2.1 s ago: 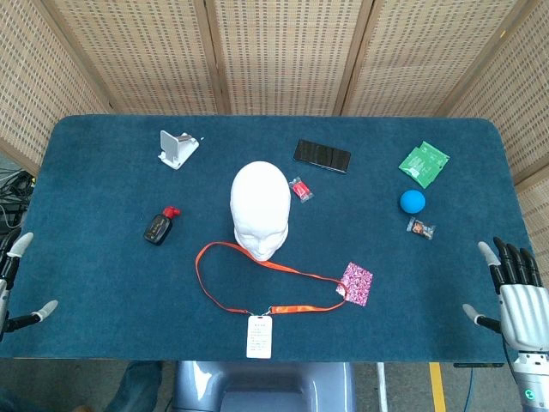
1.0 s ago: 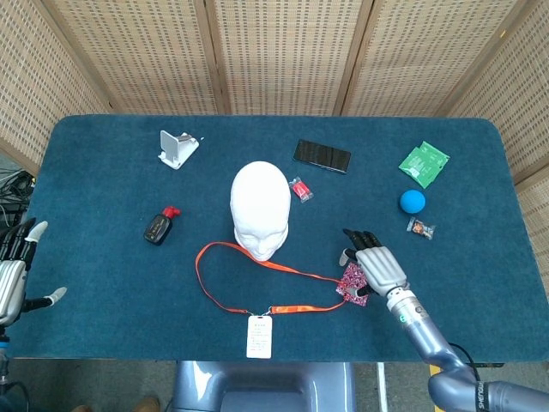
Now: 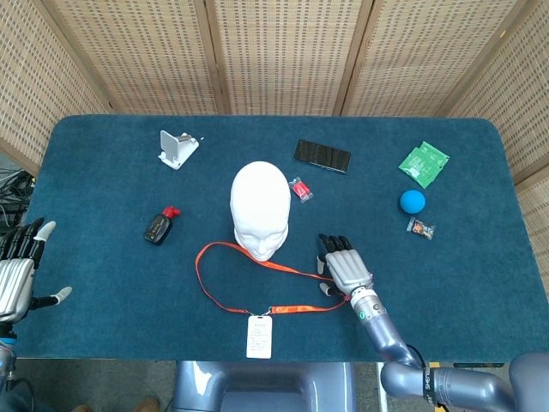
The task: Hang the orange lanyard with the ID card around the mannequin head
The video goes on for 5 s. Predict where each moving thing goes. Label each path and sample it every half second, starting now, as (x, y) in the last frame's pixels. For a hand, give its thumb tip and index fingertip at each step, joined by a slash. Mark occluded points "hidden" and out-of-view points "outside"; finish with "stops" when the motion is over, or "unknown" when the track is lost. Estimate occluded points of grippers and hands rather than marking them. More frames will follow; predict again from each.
left robot hand: (70, 289)/(54, 223) (69, 288)/(51, 222) (71, 288)/(54, 222) (92, 280)/(84, 219) (139, 262)/(147, 214) (190, 248)/(199, 225) (205, 251)/(210, 236) (219, 249)/(223, 241) (224, 248)/(225, 244) (222, 249)/(223, 245) (215, 250)/(216, 245)

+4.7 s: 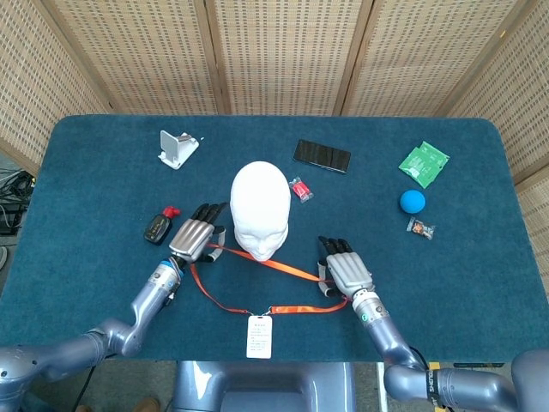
orange lanyard with ID card: (265, 302) (263, 302) (262, 302) (262, 303) (263, 303) (265, 299) (266, 285) (266, 250) (267, 225) (267, 217) (266, 215)
left robot hand: (220, 249)/(220, 245) (212, 250)/(212, 246) (207, 250)/(208, 246) (206, 251)/(207, 247) (206, 252)/(206, 248) (207, 247)/(207, 241) (206, 226)/(205, 220) (204, 195)/(202, 190) (205, 170)/(203, 165) (209, 158)/(208, 154) (209, 161)/(205, 108)
right robot hand: (321, 283)/(322, 279) (322, 284)/(324, 280) (323, 285)/(325, 281) (325, 287)/(327, 283) (330, 286)/(332, 282) (338, 277)/(340, 273) (347, 255)/(350, 251) (342, 225)/(345, 220) (338, 196)/(341, 191) (338, 175)/(341, 170) (334, 184)/(342, 138)

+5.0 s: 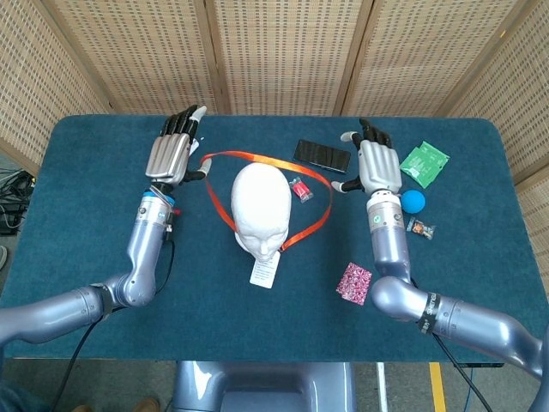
orange lanyard with ID card: (266, 215) (247, 238) (247, 238) (247, 238) (247, 238) (247, 238) (247, 238) (247, 238) (246, 246) (247, 259) (254, 268)
left robot hand: (209, 161)/(205, 108) (209, 173)/(200, 106) (171, 186)/(160, 117) (121, 227)/(107, 160) (84, 263)/(64, 197) (73, 271)/(50, 206) (72, 271)/(49, 205) (73, 271)/(49, 205) (75, 270)/(52, 205) stops
right robot hand: (334, 184)/(342, 138) (344, 184)/(361, 124) (376, 201)/(395, 140) (401, 233)/(409, 183) (382, 280)/(368, 242) (334, 302)/(309, 271) (301, 300)/(276, 274) (288, 298)/(267, 273) (286, 312)/(266, 288) (289, 331)/(268, 310) (299, 341)/(277, 323)

